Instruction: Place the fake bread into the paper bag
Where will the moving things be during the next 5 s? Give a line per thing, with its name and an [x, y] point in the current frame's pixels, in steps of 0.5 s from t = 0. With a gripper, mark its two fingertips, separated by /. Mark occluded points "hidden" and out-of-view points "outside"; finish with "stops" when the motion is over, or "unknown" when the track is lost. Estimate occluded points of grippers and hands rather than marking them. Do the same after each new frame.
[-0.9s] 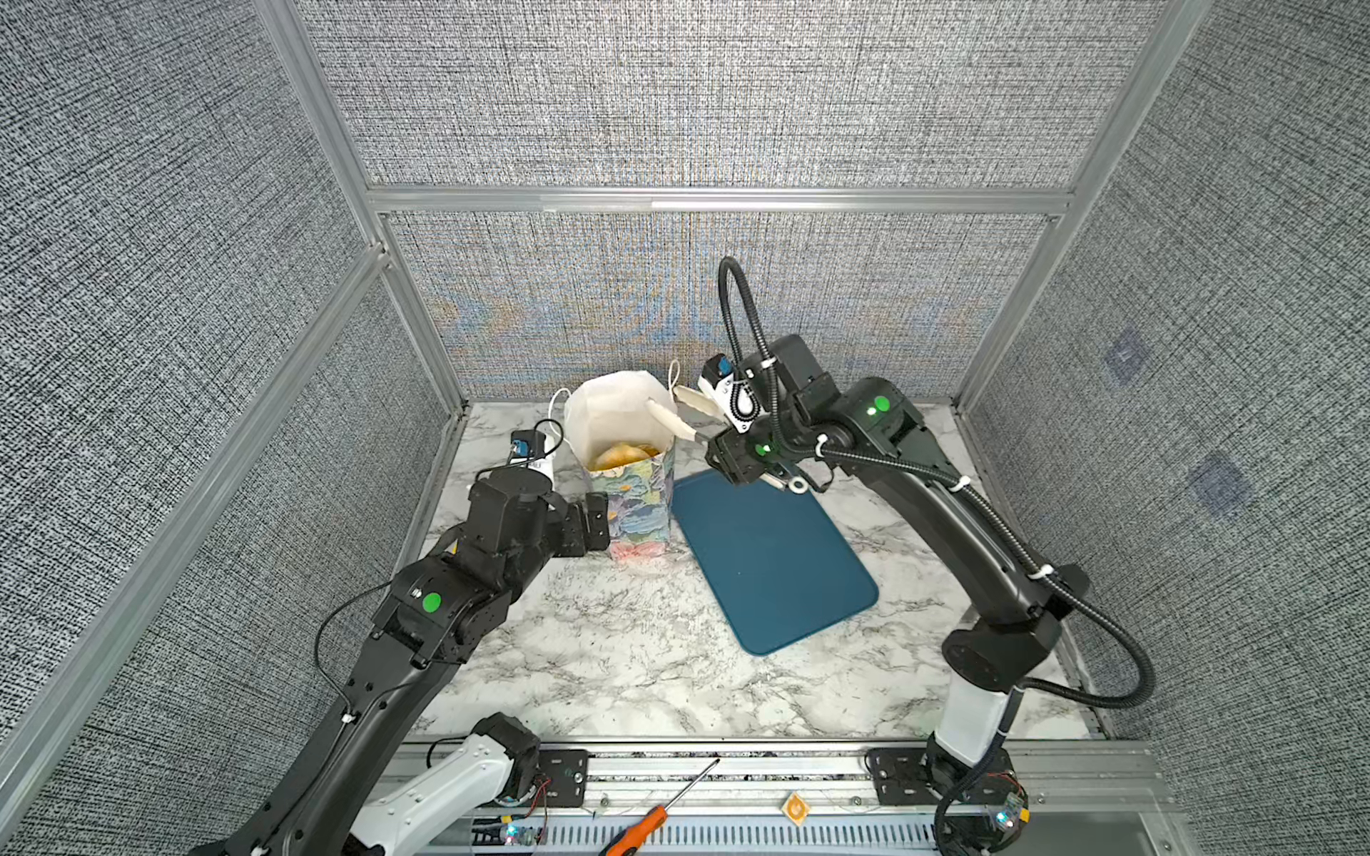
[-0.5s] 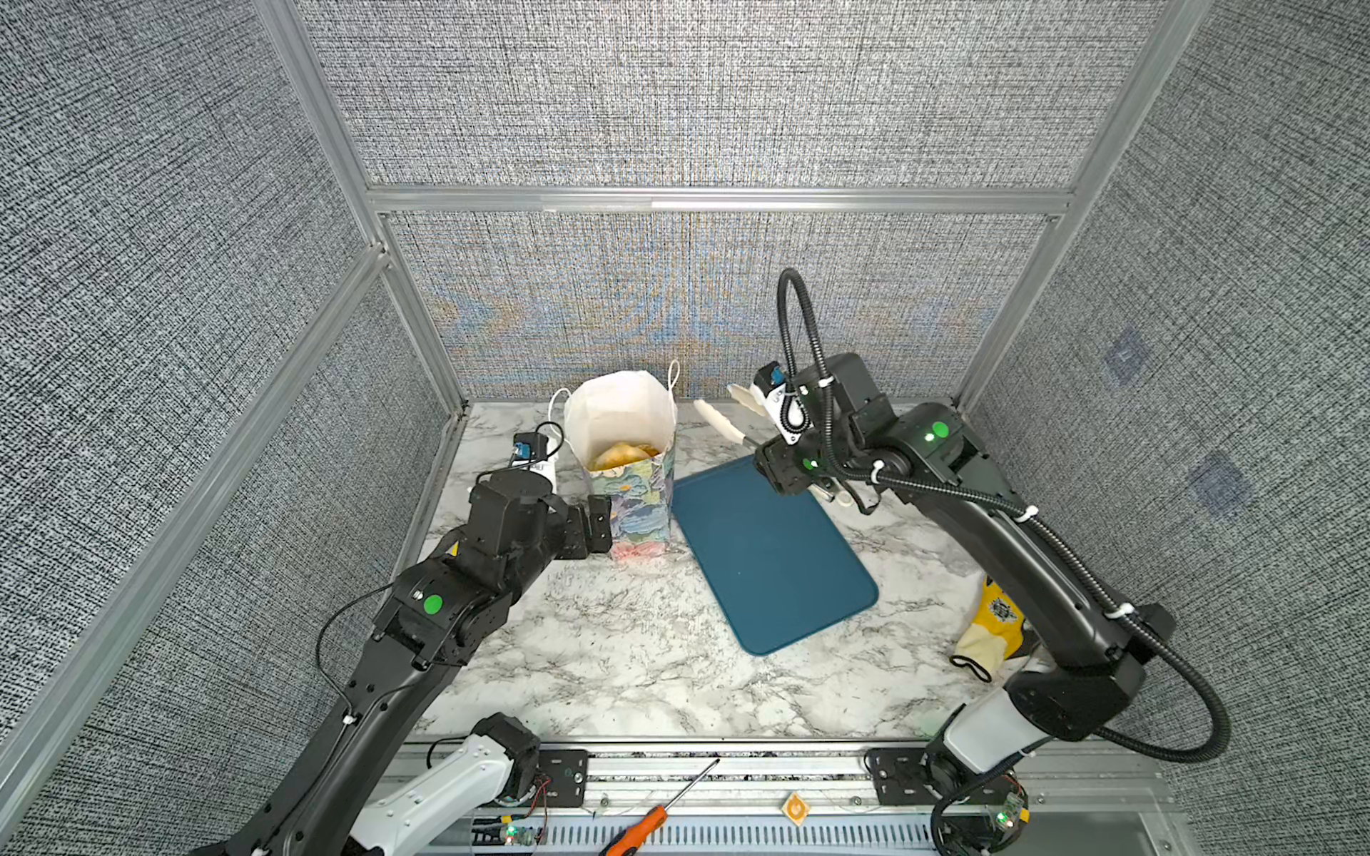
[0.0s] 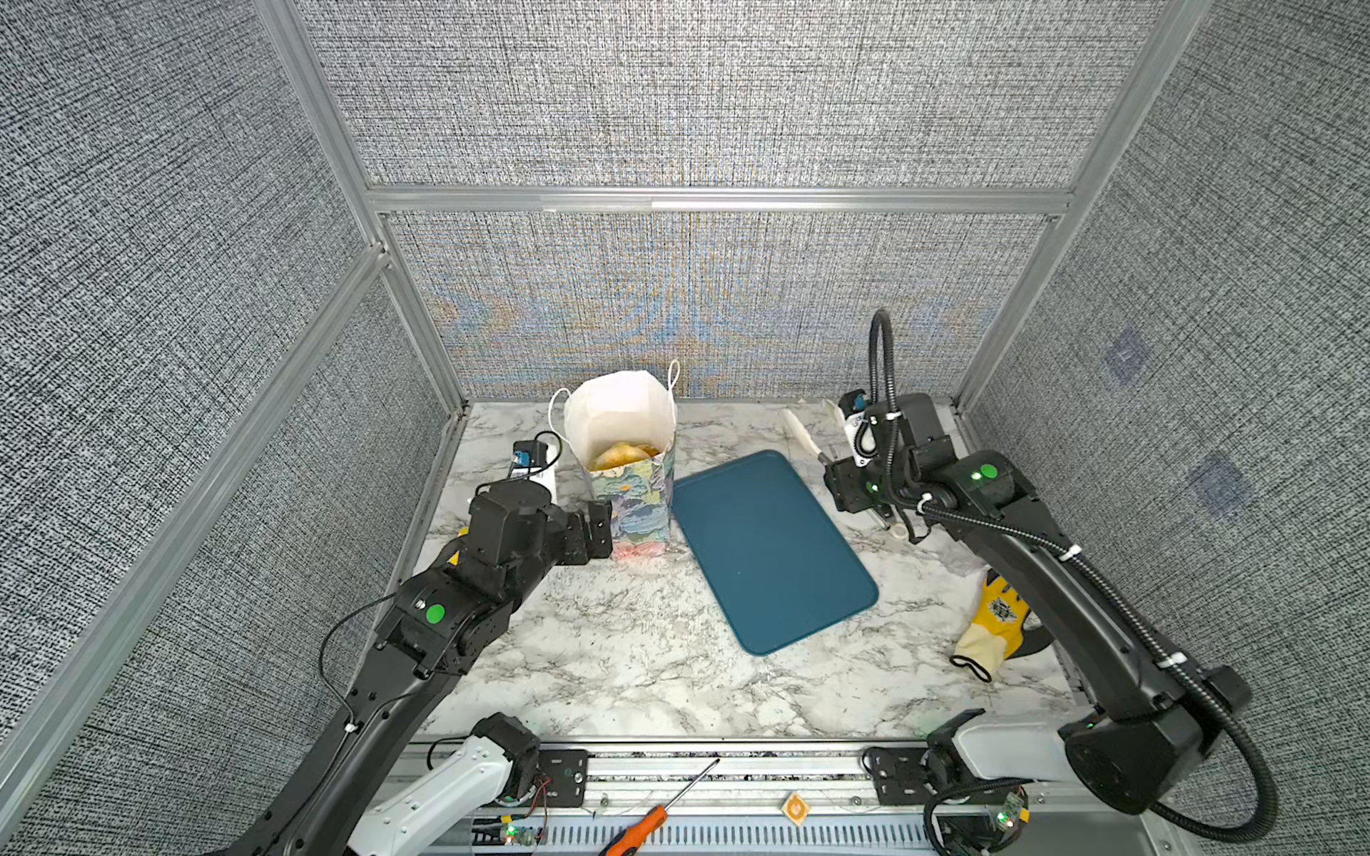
white-tipped kitchen tongs: [850, 462] [860, 480] [870, 497] [872, 508] stops
robot's left gripper: [544, 506]/[609, 505] [549, 513]/[612, 511] [550, 523]/[612, 519] [551, 530]/[613, 526] [548, 534]/[610, 529] [546, 534]/[608, 529] [547, 544]/[609, 538] [539, 556]/[600, 545] [514, 565]/[575, 547] [506, 556]/[567, 541] [477, 550]/[536, 533]
robot's right gripper: [827, 479]/[866, 466] [864, 498]/[904, 494] [867, 514]/[905, 513] [860, 521]/[897, 521] [855, 523]/[891, 522] [854, 528]/[888, 527] [849, 532]/[891, 531] [852, 523]/[903, 521] [886, 533]/[942, 535] [883, 521]/[937, 527] [882, 516]/[936, 522]

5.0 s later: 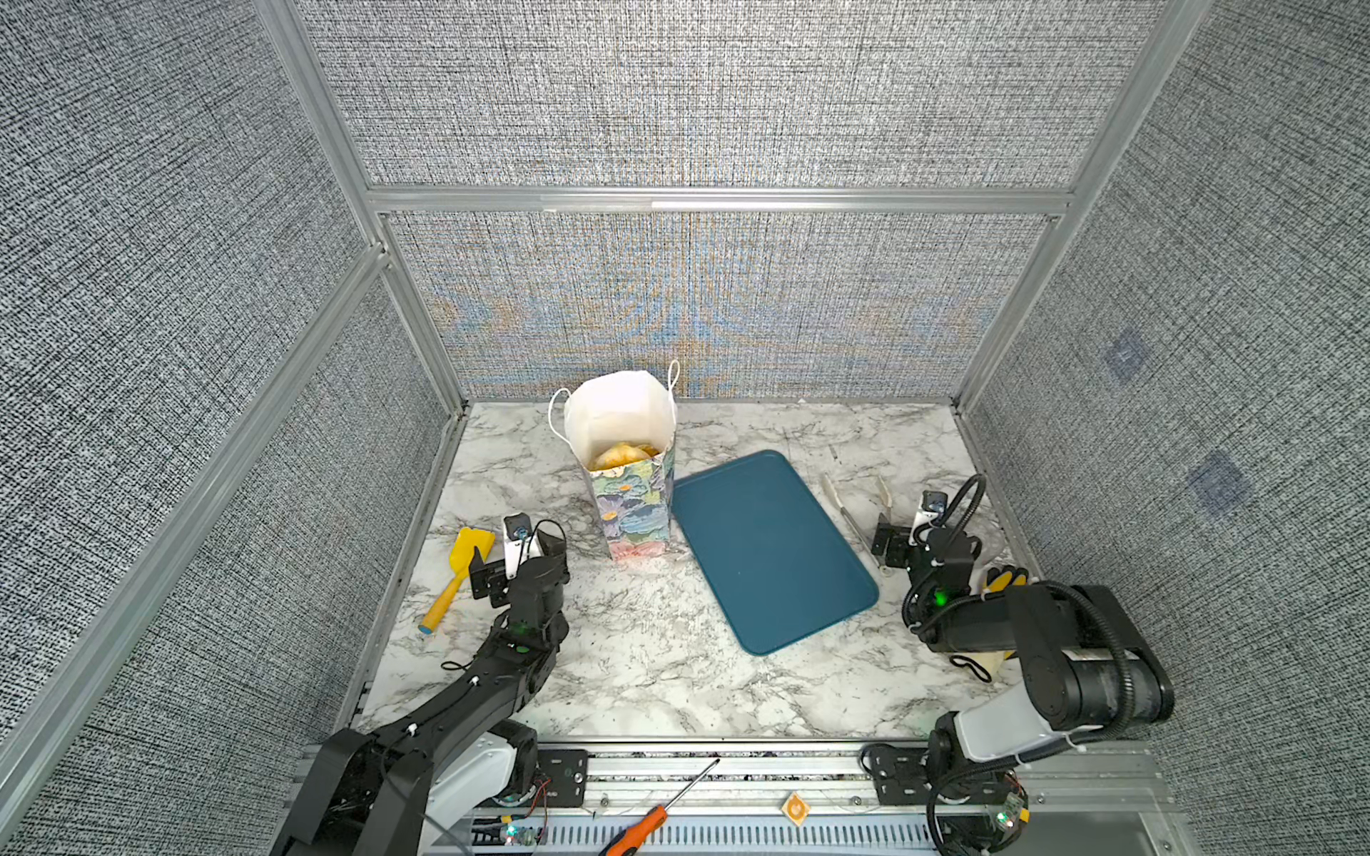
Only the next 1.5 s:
robot's left gripper: [477, 550]/[536, 533] [475, 544]/[533, 529] [485, 522]/[542, 512] [488, 523]/[545, 514]

